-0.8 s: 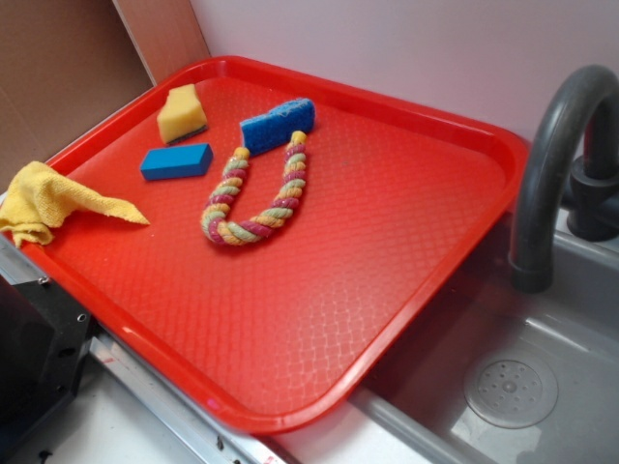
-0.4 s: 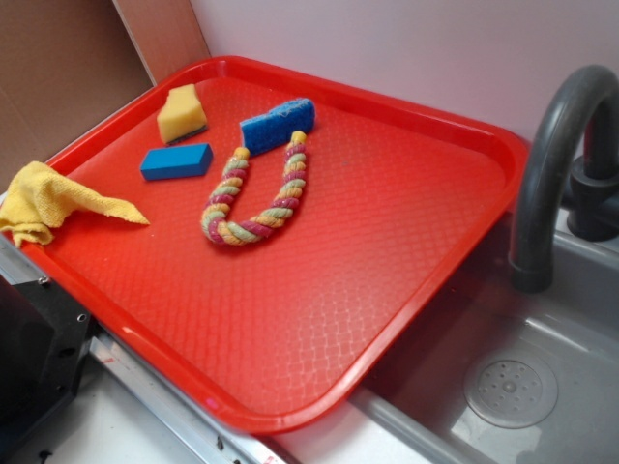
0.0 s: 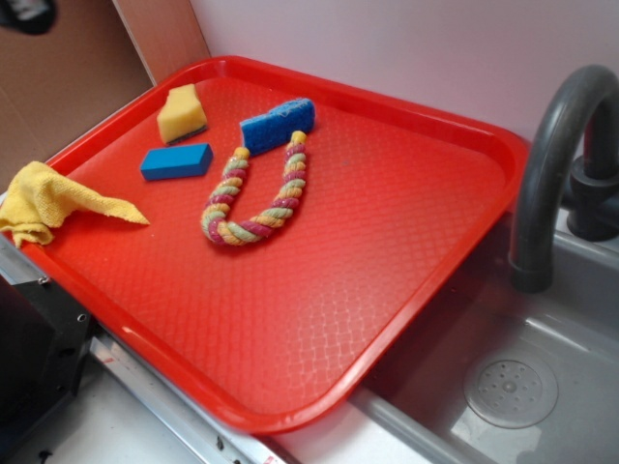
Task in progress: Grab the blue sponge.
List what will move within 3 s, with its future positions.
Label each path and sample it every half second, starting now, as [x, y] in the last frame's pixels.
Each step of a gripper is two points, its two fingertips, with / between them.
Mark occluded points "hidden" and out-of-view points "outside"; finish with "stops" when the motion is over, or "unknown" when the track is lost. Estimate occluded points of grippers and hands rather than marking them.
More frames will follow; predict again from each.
robot's right gripper: [12, 25]/[51, 31] [117, 23]/[166, 35] [190, 38]/[237, 56] [225, 71]/[266, 90] [249, 107]/[282, 126] [265, 126]/[294, 148] [274, 133]/[291, 149]

